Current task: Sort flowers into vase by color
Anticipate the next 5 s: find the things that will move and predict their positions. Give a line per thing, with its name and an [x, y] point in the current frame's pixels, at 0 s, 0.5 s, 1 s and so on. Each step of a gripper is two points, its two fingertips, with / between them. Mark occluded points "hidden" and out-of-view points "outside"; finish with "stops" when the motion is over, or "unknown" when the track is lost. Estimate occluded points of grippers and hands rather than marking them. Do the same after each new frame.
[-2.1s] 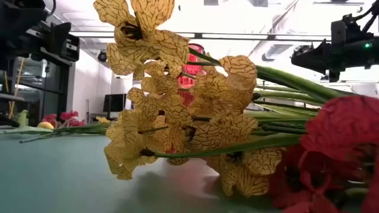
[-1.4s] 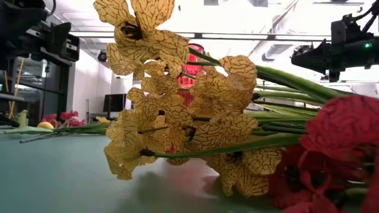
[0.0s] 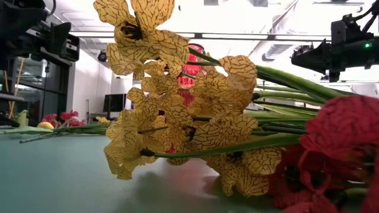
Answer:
robot's right gripper: [291, 62]/[292, 63] [291, 62]/[292, 63] [291, 62]/[292, 63] [291, 62]/[292, 63] [291, 62]/[292, 63] [291, 62]/[292, 63] [291, 62]/[292, 63] [295, 28]/[295, 30] [271, 70]/[275, 72] [282, 124]/[290, 125] [291, 135]/[298, 133]

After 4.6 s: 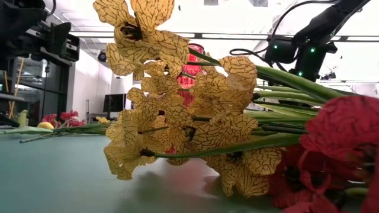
orange-yellow flower bunch: hidden hidden hidden [216, 36] [198, 31] [195, 41] [196, 49] [195, 59] [193, 84] stops
robot's right gripper: [282, 125]/[290, 125] [291, 138]/[297, 136] [283, 117]/[284, 117] [214, 39]/[215, 39] [190, 48]/[190, 48] [191, 54]/[191, 54] [190, 61]/[190, 61] [188, 68]/[189, 69] [187, 79]/[195, 84] [223, 85]/[231, 90] [301, 63]/[289, 92]

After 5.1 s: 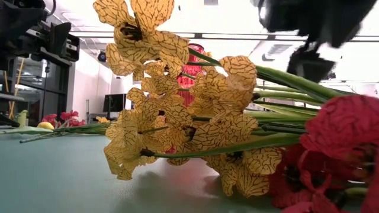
yellow veined flower bunch: [218, 104] [218, 104] [218, 104] [218, 104] [231, 105] [251, 106] hidden [184, 21] [183, 30] [183, 38] [183, 42]
robot's right gripper: [334, 53]/[312, 90] outside outside outside outside outside [252, 15]/[252, 15] [177, 34]/[177, 34] [184, 61]/[184, 61] [185, 64]/[185, 64] [186, 69]/[186, 69]

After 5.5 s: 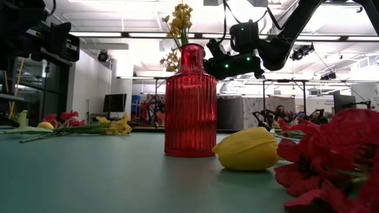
yellow veined flower bunch: [183, 47] [183, 51] [182, 53] [182, 53] [180, 53] [179, 53] [178, 53] [178, 55] stops
orange-yellow flower bunch: [188, 84] [189, 86] [189, 87] [189, 88] [190, 88] [190, 88] stops
robot's right gripper: [188, 76]/[188, 76] [188, 80]/[188, 80] [186, 82]/[191, 82] [183, 81]/[190, 81] [182, 80]/[188, 80] [185, 62]/[191, 63] [184, 62]/[189, 63] [179, 59]/[184, 60] [177, 62]/[184, 62] [180, 65]/[186, 64] [180, 64]/[185, 64]

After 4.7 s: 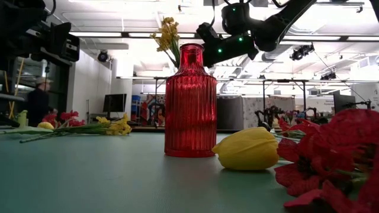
yellow veined flower bunch: [179, 57] [179, 57] [179, 57] [179, 58] [180, 61] [182, 66] [184, 70] [184, 71] [185, 72] [188, 74] [191, 77]
robot's right gripper: [180, 65]/[185, 64] [180, 64]/[185, 64] [181, 65]/[184, 65] [182, 65]/[182, 65] [186, 68]/[186, 68] [189, 78]/[189, 78] [191, 83]/[191, 83] [191, 83]/[191, 83] [193, 84]/[193, 84] [189, 83]/[194, 83] [195, 74]/[202, 73]

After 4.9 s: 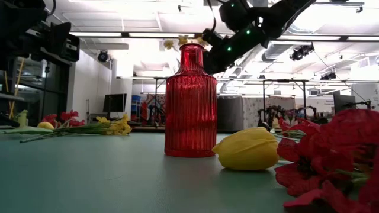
robot's left gripper: [68, 25]/[43, 13] [68, 25]/[43, 14] [68, 25]/[43, 13] [68, 25]/[43, 13] [68, 25]/[43, 13] [69, 22]/[45, 12] [98, 24]/[87, 13] [102, 93]/[107, 88] [92, 123]/[97, 122] [90, 117]/[96, 119] [78, 118]/[85, 122]
robot's right gripper: [193, 77]/[200, 76] [211, 74]/[217, 74] [230, 85]/[234, 88] [224, 78]/[227, 82] [230, 86]/[232, 89] [231, 87]/[233, 91] [227, 83]/[228, 88] [221, 79]/[223, 83] [224, 84]/[225, 88] [219, 81]/[221, 85] [219, 81]/[221, 85]

